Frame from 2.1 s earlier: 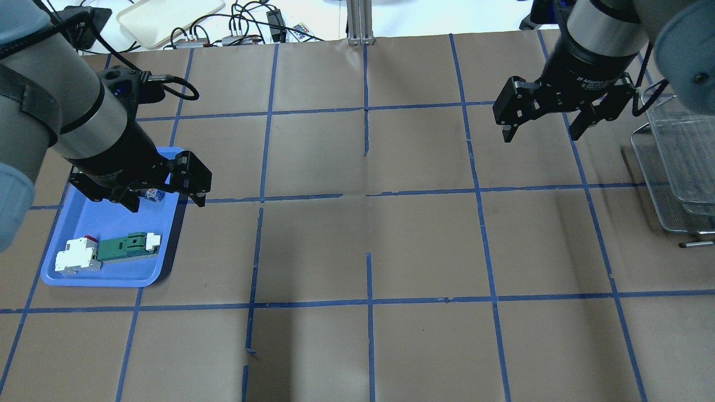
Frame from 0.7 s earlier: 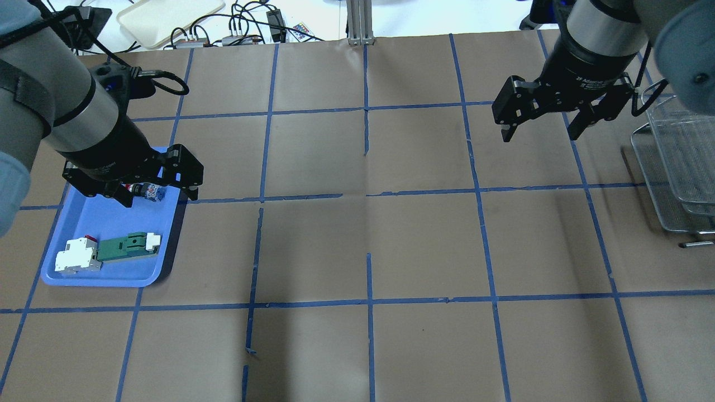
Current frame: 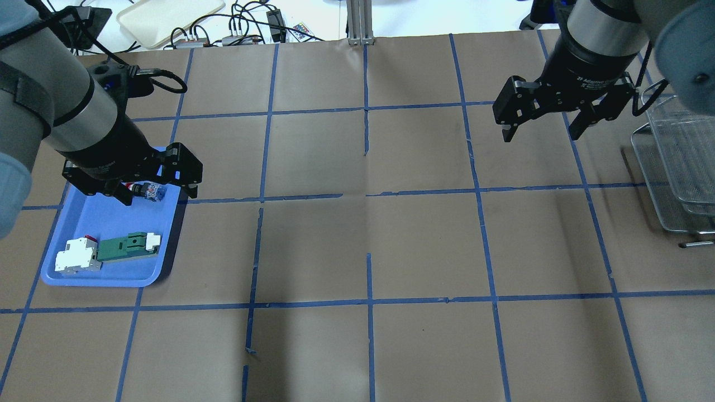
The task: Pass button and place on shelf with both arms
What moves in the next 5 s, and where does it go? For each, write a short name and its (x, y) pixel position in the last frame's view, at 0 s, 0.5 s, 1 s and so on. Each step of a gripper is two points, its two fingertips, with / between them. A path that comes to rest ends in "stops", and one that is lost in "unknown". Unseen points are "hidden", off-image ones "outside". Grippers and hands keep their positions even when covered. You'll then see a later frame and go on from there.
robot's left gripper: (135, 200)/(194, 193) (117, 198)/(176, 187) (61, 191)/(116, 171) (30, 195)/(79, 168) (37, 184)/(74, 151) (67, 189)/(88, 151) (96, 191)/(109, 154) (106, 193)/(117, 158) (117, 200)/(127, 167) (122, 204)/(132, 170) (125, 206)/(135, 173)

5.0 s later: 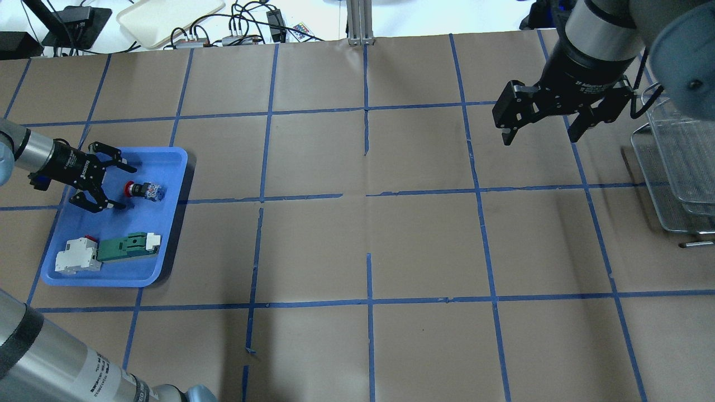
red-capped push button: (144, 191) (143, 192) (142, 192) (138, 190) (157, 164) (224, 133) (306, 117) (373, 119) (416, 130) (435, 137) (453, 144)
robot's left gripper: (125, 206)/(135, 172) (130, 203)/(137, 179) (134, 201)/(139, 186) (130, 199)/(135, 184) (146, 173)/(151, 157) (213, 141)/(216, 124) (292, 132)/(293, 114) (365, 136)/(363, 117) (402, 151)/(398, 131) (420, 161)/(415, 141) (436, 164)/(430, 143)
robot's right gripper: (508, 140)/(569, 137) (508, 140)/(569, 137) (507, 140)/(567, 138) (507, 141)/(567, 138) (507, 140)/(568, 137) (508, 140)/(570, 138) (510, 139)/(573, 137) (489, 139)/(546, 133) (499, 159)/(541, 128) (513, 172)/(529, 124) (501, 177)/(497, 126)

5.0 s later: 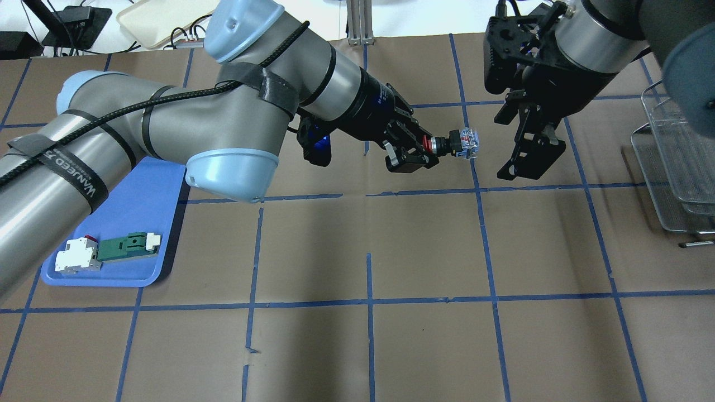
red-capped push button: (452, 144) (464, 147) (469, 147) (469, 147) (467, 147) (465, 146) (473, 145) (525, 140) (629, 129) (703, 138) (707, 153)
robot's left gripper: (435, 163)/(429, 143) (446, 168)/(441, 147) (449, 167)/(443, 146) (449, 167)/(443, 145) (449, 167)/(443, 145) (450, 162)/(444, 140) (451, 166)/(436, 121) (382, 145)/(377, 98) (247, 157)/(266, 111) (146, 168)/(192, 134) (106, 171)/(168, 158)
robot's right gripper: (503, 176)/(500, 125) (492, 179)/(488, 130) (488, 179)/(484, 132) (480, 182)/(475, 134) (476, 171)/(474, 149) (474, 170)/(472, 148) (476, 171)/(473, 149) (533, 162)/(529, 141) (650, 140)/(646, 120) outside outside

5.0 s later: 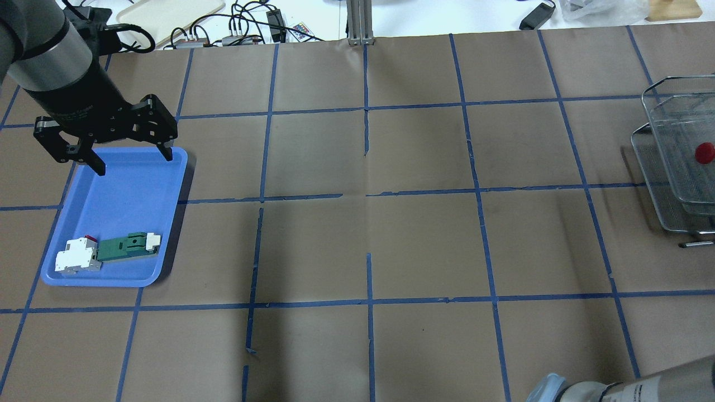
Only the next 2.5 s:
robot's left gripper: (108, 170)/(169, 156) (101, 176)/(164, 166) (105, 177)/(167, 167) (119, 172)/(178, 170) (123, 178)/(180, 180) (125, 182)/(181, 183)
robot's right gripper: outside outside (608, 147)/(612, 103) (494, 154)/(524, 112) (507, 137)/(561, 117) (514, 128)/(574, 119)

